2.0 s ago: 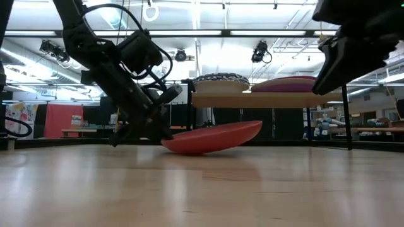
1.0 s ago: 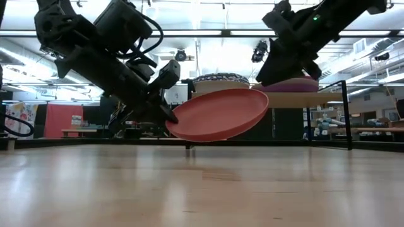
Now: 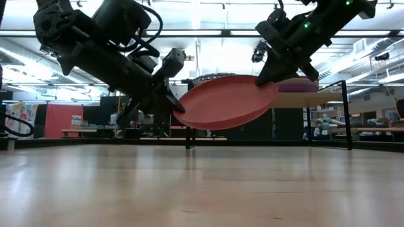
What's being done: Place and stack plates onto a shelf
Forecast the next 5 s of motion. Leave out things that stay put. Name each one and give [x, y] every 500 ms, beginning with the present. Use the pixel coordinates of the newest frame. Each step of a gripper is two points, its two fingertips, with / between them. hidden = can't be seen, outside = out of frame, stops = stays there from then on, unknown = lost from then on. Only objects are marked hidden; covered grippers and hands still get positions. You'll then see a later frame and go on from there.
red plate: [225, 102] [226, 100] [227, 98] [230, 89] [238, 77] [249, 74] [260, 64] [269, 39] [276, 28] [282, 44] [286, 65]
robot's left gripper: [183, 112]/[183, 111] [185, 113]/[186, 111] [187, 109]/[189, 107] [192, 101]/[198, 94] [201, 71]/[206, 62] [202, 67]/[207, 58] [203, 67]/[208, 58] [208, 65]/[212, 54] stops
robot's right gripper: [256, 84]/[258, 85] [256, 85]/[257, 86] [256, 85]/[257, 85] [253, 74]/[254, 74] [258, 71]/[259, 71] [263, 65]/[263, 65] [279, 62]/[280, 62] [289, 38]/[289, 39] [299, 34]/[300, 35] [310, 45]/[311, 45] [313, 61]/[314, 61]

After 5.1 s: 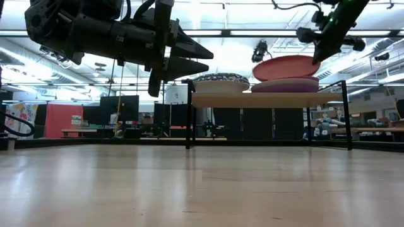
red plate: [287, 69] [285, 75] [285, 80] stops
robot's left gripper: [208, 67]/[212, 57] [208, 69]/[212, 59] [208, 69]/[212, 59] [208, 69]/[212, 59] [210, 54]/[213, 45] [210, 36]/[212, 28] outside outside outside [97, 11]/[96, 9] [96, 28]/[95, 27]
robot's right gripper: [313, 64]/[314, 64] [311, 72]/[312, 72] [307, 73]/[314, 74] [302, 73]/[312, 76] [287, 66]/[292, 70] [273, 34]/[276, 40] [277, 21]/[278, 28] [277, 21]/[278, 28] [277, 21]/[278, 28] [277, 21]/[278, 28] [281, 12]/[281, 19]

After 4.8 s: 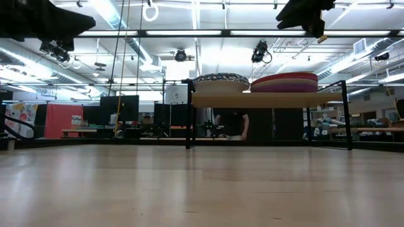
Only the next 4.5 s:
robot's left gripper: [95, 21]/[94, 19] [96, 31]/[95, 29] [96, 31]/[95, 29] [99, 34]/[98, 33] [107, 54]/[107, 53] stops
robot's right gripper: [277, 20]/[278, 27] outside [317, 10]/[313, 18] [312, 25]/[307, 31] [309, 36]/[305, 41] [319, 35]/[315, 39] [312, 51]/[309, 55] [309, 64]/[307, 67] stops

